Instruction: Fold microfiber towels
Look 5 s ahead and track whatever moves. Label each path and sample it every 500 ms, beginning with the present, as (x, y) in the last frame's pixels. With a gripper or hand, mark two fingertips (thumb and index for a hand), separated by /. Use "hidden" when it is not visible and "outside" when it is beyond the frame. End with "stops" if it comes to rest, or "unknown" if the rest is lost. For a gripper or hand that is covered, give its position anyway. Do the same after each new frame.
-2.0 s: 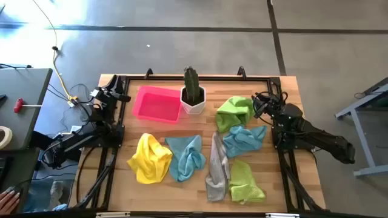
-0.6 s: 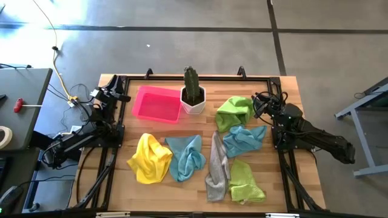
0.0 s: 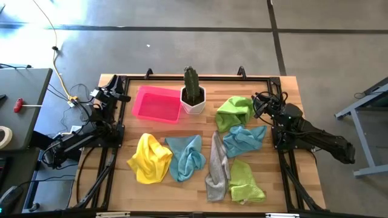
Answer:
robot's left gripper: (117, 75)/(121, 76) (117, 75)/(121, 76) (117, 75)/(121, 76) (117, 75)/(121, 76) (119, 76)/(122, 77) (121, 77)/(124, 78) (121, 77)/(124, 78) (121, 77)/(124, 78) (120, 77)/(124, 77) (131, 82)/(133, 86) (143, 85)/(144, 89)
robot's right gripper: (251, 96)/(255, 94) (251, 96)/(255, 94) (251, 96)/(255, 94) (251, 96)/(255, 94) (251, 96)/(255, 94) (252, 95)/(256, 93) (253, 94)/(255, 92) (246, 105)/(248, 101) (247, 102)/(249, 98) (250, 99)/(253, 94) (252, 95)/(254, 91)

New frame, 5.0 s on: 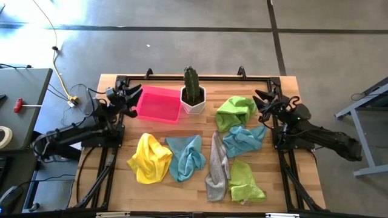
lime microfiber towel: (245, 183) (245, 183) (245, 183) (245, 183) (245, 183) (253, 189) (262, 194) stops
gray microfiber towel: (217, 170) (217, 170) (217, 170) (217, 170) (217, 170) (227, 176) (237, 182) stops
blue microfiber towel: (244, 140) (244, 140) (244, 140) (244, 140) (244, 140) (249, 140) (254, 140) stops
blue microfiber towel: (186, 156) (186, 156) (186, 156) (186, 156) (186, 156) (185, 157) (185, 157) (175, 163) (147, 166) (144, 168) (144, 168)
yellow microfiber towel: (150, 160) (150, 160) (150, 160) (150, 160) (150, 160) (150, 160) (150, 160) (144, 160) (130, 158) stops
robot's left gripper: (143, 85)/(144, 89) (160, 95)/(161, 99) (174, 118)/(174, 122) (178, 133)/(177, 137) (180, 146)/(179, 150) (185, 154)/(184, 159) (197, 159)/(197, 164) (181, 175)/(180, 180) (152, 171)/(152, 176) (148, 175)/(149, 180) (155, 176)/(156, 181)
robot's right gripper: (252, 95)/(254, 91) (238, 95)/(239, 90) (224, 115)/(225, 110) (215, 143)/(216, 138) (216, 158)/(217, 152) (231, 169)/(232, 164) (243, 167)/(244, 161) (234, 160)/(236, 154) (224, 143)/(227, 138) (224, 131)/(227, 126) (226, 128)/(226, 122)

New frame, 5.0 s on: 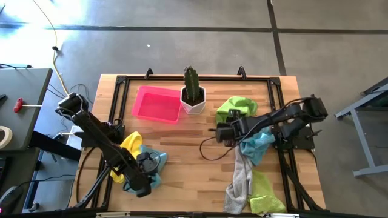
green microfiber towel: (236, 113) (236, 113) (236, 113) (235, 114) (230, 118) (214, 128) (201, 135) stops
robot's left gripper: (155, 176)/(156, 181) (159, 173)/(160, 178) (165, 165)/(165, 170) (168, 160)/(169, 165) (174, 154)/(175, 160) (181, 148)/(182, 153) (189, 139)/(191, 144) (194, 139)/(196, 144) (198, 142)/(199, 145) (199, 144)/(199, 144) (196, 145)/(196, 145)
robot's right gripper: (226, 128)/(226, 122) (221, 132)/(221, 127) (221, 135)/(221, 130) (221, 132)/(221, 131) (213, 138)/(213, 138) (200, 138)/(200, 138) (198, 128)/(198, 128) (198, 126)/(198, 126) (198, 127)/(198, 127) (198, 132)/(199, 131) (208, 146)/(209, 138)

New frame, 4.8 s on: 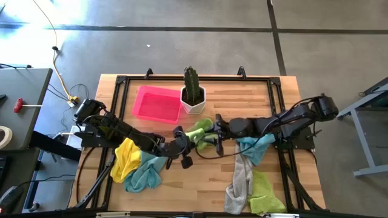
green microfiber towel: (201, 134) (201, 134) (201, 134) (201, 134) (201, 134) (199, 130) (198, 129) (193, 124) (193, 135) (196, 146) (196, 139)
robot's left gripper: (198, 145)/(198, 145) (196, 144)/(196, 144) (196, 144)/(196, 144) (196, 144)/(196, 144) (189, 146)/(189, 146) (178, 133)/(178, 133) (175, 127)/(175, 127) (172, 104)/(172, 104) (171, 104)/(171, 104) (170, 107)/(170, 107) (170, 109)/(170, 109)
robot's right gripper: (202, 140)/(202, 134) (213, 148)/(215, 141) (209, 144)/(212, 137) (207, 144)/(209, 142) (207, 144)/(207, 144) (216, 135)/(216, 135) (221, 124)/(221, 124) (223, 108)/(223, 108) (224, 106)/(224, 106) (221, 115)/(221, 115) (223, 114)/(223, 114)

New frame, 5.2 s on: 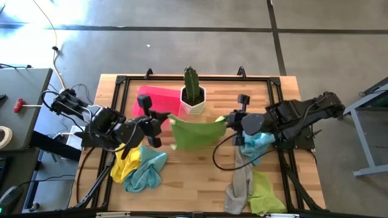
green microfiber towel: (195, 133) (197, 131) (198, 130) (202, 148) (201, 153) (200, 151) (199, 148) stops
robot's left gripper: (171, 113)/(171, 113) (165, 94)/(165, 94) (172, 138)/(172, 138) (176, 179)/(176, 179) (176, 186)/(176, 187) (176, 158)/(176, 158) (175, 142)/(175, 142) (176, 136)/(176, 136) (175, 134)/(175, 134) (175, 130)/(175, 133) (171, 125)/(172, 131)
robot's right gripper: (222, 118)/(222, 118) (226, 96)/(226, 96) (227, 133)/(227, 133) (228, 170)/(228, 170) (229, 174)/(229, 174) (224, 154)/(224, 154) (220, 137)/(220, 137) (220, 132)/(220, 132) (219, 132)/(219, 126) (218, 136)/(218, 130) (217, 135)/(218, 130)

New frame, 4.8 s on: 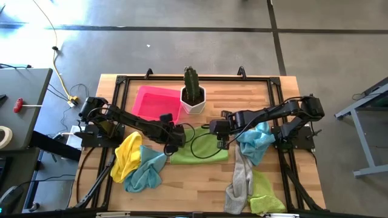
passerby's left hand: outside outside outside outside outside outside outside (307, 1)/(306, 5) (324, 17)/(323, 22) (352, 44)/(351, 50) (351, 74)/(346, 80)
passerby's right hand: outside outside outside outside outside outside outside (308, 4)/(304, 8) (324, 21)/(320, 26) (352, 49)/(347, 54) (354, 75)/(351, 82)
robot's left gripper: (173, 128)/(174, 133) (169, 123)/(170, 130) (170, 120)/(171, 126) (178, 139)/(178, 146) (180, 143)/(180, 150) (177, 151)/(178, 157) (177, 151)/(178, 158) (175, 151)/(176, 157) (175, 150)/(176, 157) stops
robot's right gripper: (217, 135)/(218, 130) (210, 135)/(213, 130) (208, 137)/(212, 134) (211, 146)/(216, 144) (215, 144)/(219, 140) (220, 133)/(223, 129) (223, 137)/(226, 132) (224, 146)/(227, 143) (220, 143)/(225, 140) (217, 144)/(223, 141) (218, 145)/(221, 143)

